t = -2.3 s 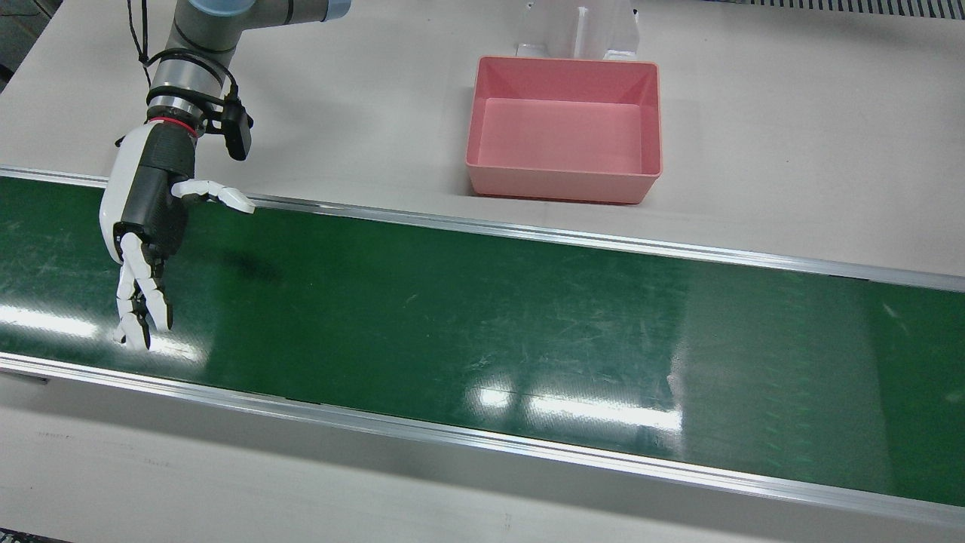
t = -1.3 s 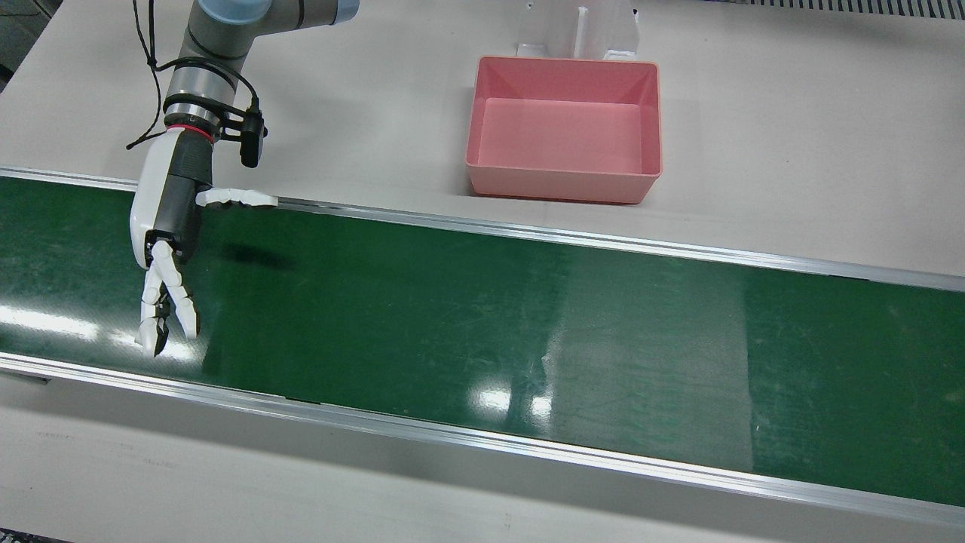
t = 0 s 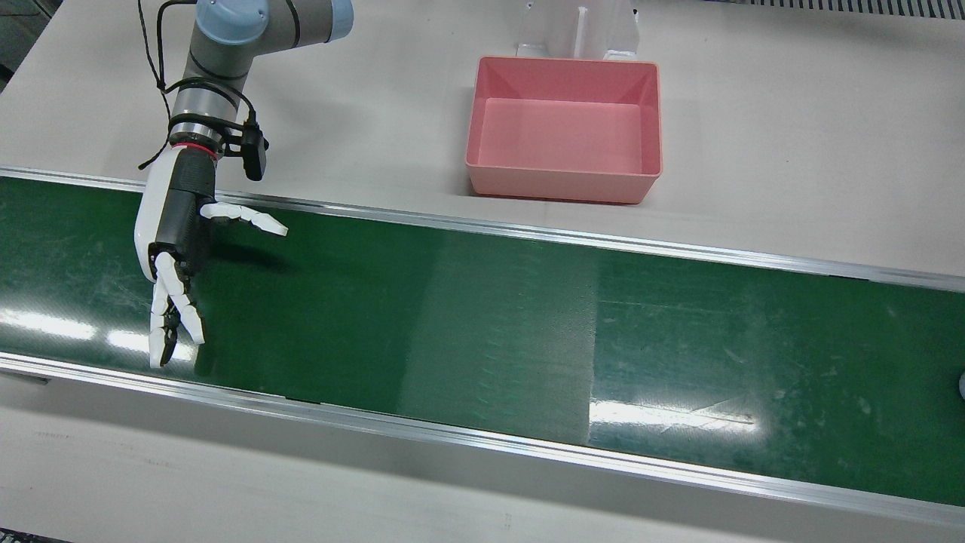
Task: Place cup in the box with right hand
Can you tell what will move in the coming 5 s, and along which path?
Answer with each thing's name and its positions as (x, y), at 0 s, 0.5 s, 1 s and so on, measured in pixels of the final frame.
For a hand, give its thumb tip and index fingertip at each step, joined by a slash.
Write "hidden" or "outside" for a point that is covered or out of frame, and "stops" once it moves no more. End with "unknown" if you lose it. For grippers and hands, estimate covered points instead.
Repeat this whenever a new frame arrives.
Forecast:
light blue plastic cup: (963, 388) (929, 375) (894, 363) (859, 350) (787, 340) (739, 333) (690, 327) (618, 317) (546, 307) (477, 297) (419, 291)

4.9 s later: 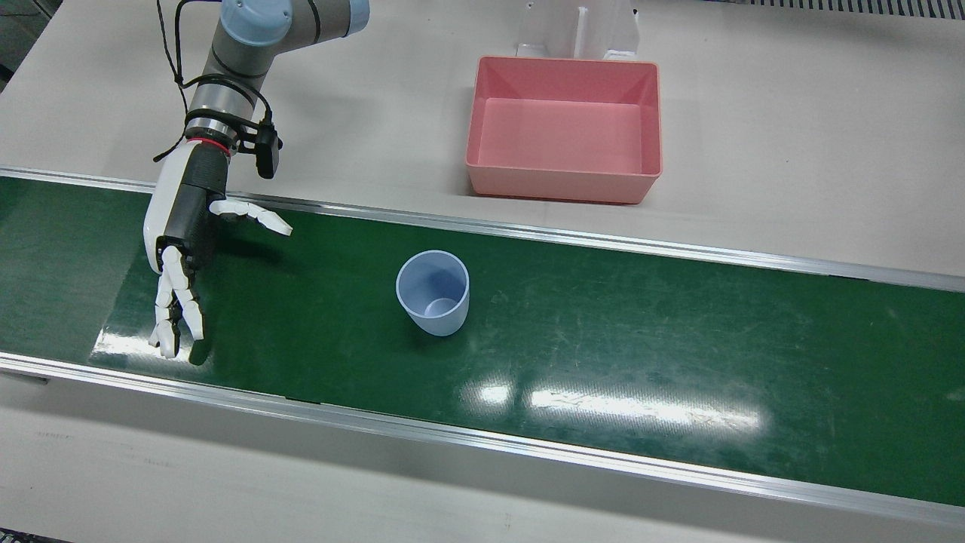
light blue plastic cup: (433, 293) (376, 285) (330, 279) (290, 274) (251, 269) (240, 255) (253, 199) (344, 108) (484, 42) (546, 69) (595, 110)
white five-fingered robot hand: (289, 232)/(201, 336) (297, 231)/(211, 335) (300, 236)/(219, 335) (299, 244)/(225, 334) (298, 251)/(231, 332) (286, 241)/(237, 314) (298, 189)/(262, 259) (381, 101)/(363, 171) (505, 34)/(513, 97) (528, 17)/(543, 89) (538, 8)/(555, 92)

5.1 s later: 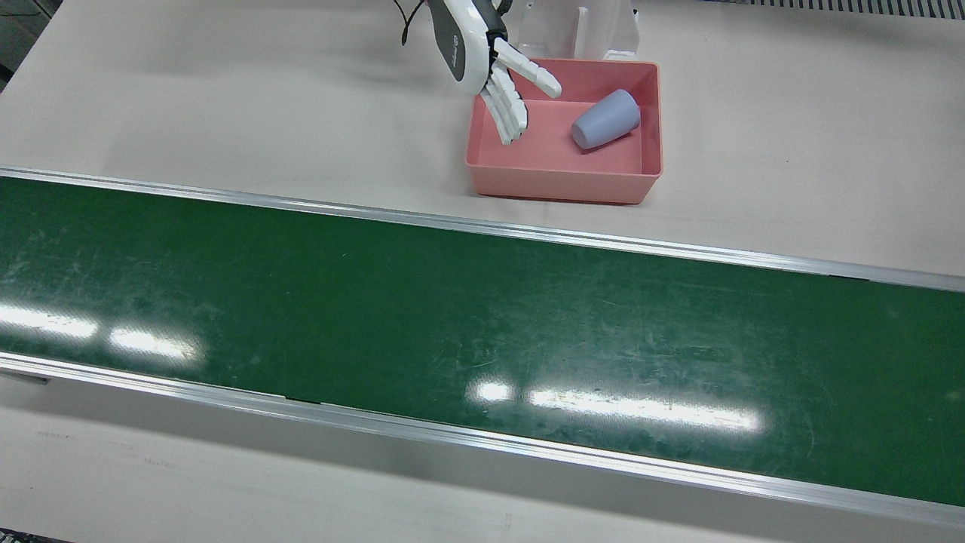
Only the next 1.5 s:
white five-fingered robot hand: (540, 6)/(558, 92) (392, 34)/(409, 113) (300, 51)/(317, 127) outside

